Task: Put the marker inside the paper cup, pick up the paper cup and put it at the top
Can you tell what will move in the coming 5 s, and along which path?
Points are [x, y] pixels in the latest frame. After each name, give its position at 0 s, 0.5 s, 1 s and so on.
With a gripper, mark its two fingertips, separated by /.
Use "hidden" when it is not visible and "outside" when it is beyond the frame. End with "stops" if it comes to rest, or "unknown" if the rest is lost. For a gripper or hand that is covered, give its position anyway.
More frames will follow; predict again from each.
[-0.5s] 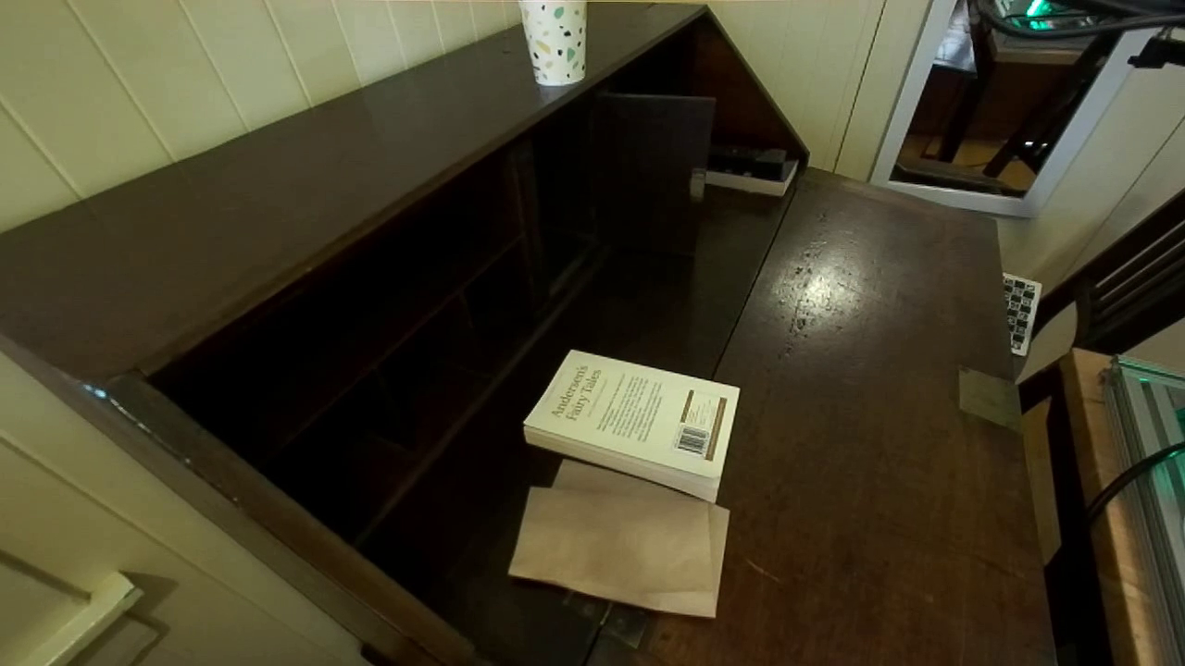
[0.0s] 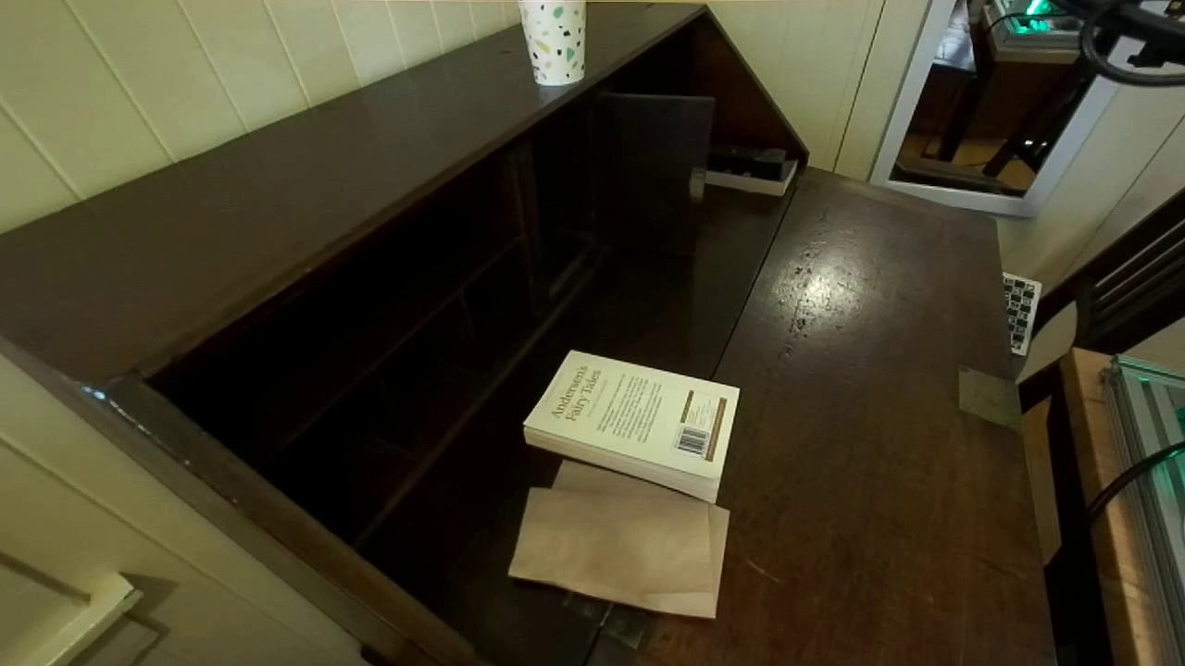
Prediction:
small dark wooden cabinet door: [652, 176] [652, 176] [652, 176] [652, 176] [652, 176] [652, 176] [652, 176] [652, 176] [634, 181] [612, 188] [581, 191]
gripper: outside outside outside outside outside/[680, 1] [686, 37]/[659, 60] [678, 74]/[659, 98] [685, 90]/[671, 116] [671, 116]/[665, 145] [628, 128]/[628, 161] [585, 132]/[578, 171]

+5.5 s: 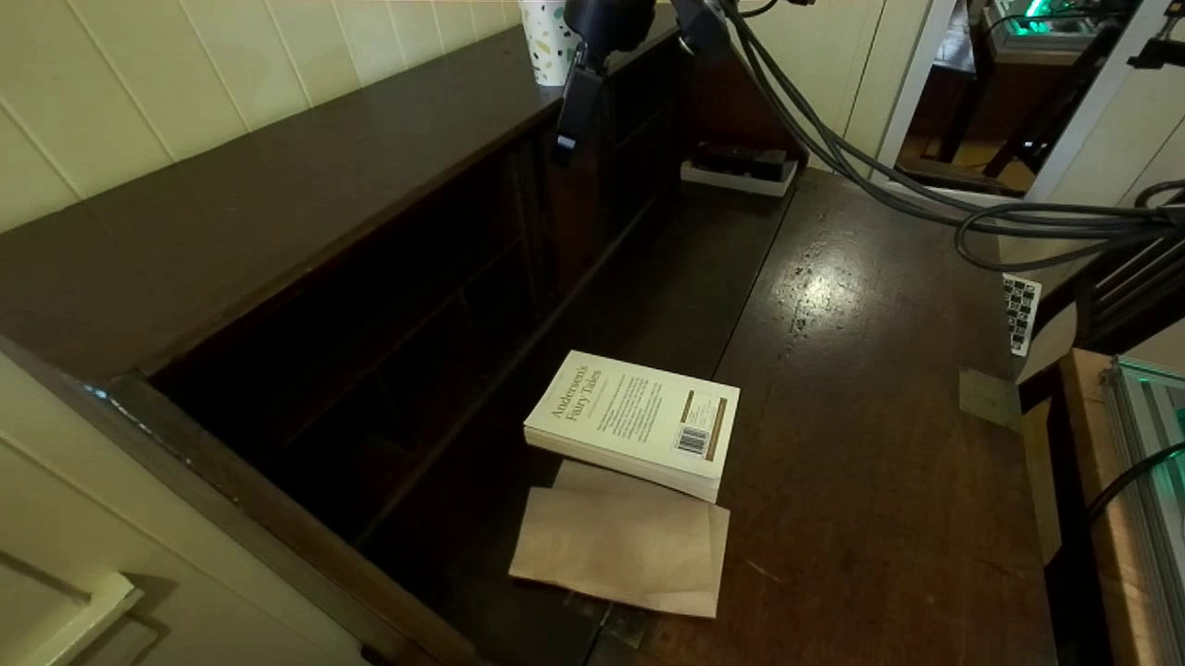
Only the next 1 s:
gripper: [570, 124]/[560, 161] [605, 82]/[587, 110] [661, 35]/[634, 59]

